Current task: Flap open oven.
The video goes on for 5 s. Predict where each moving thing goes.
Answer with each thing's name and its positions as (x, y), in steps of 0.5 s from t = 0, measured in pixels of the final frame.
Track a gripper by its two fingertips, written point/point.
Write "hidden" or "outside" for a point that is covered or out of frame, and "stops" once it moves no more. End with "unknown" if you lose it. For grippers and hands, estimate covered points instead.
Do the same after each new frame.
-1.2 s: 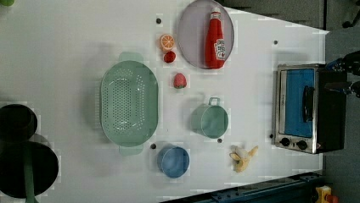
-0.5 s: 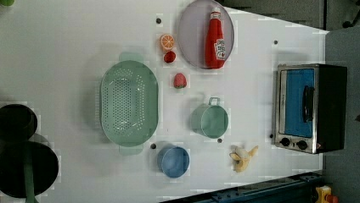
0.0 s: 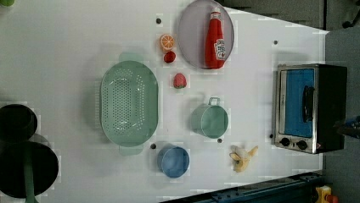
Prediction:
blue toaster oven door: (299, 103) (299, 103) (299, 103) (299, 103) (299, 103) (299, 103) (298, 103) (298, 103) (291, 103) (273, 102) (268, 102)
robot gripper: (337, 131)/(334, 126) (335, 128)/(333, 124) (337, 117)/(335, 115) (335, 109)/(333, 109) (327, 108)/(325, 108) (319, 107)/(317, 107) (312, 106)/(310, 106) (306, 105)/(305, 105) (286, 103)/(287, 104) (258, 104)/(261, 104) (252, 104)/(255, 104)

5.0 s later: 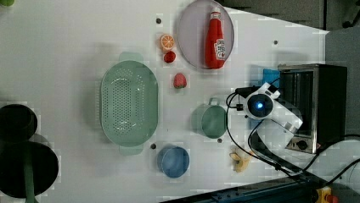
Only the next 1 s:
robot gripper: (251, 105)/(254, 105) (261, 96)/(265, 98) (269, 89)/(273, 92)

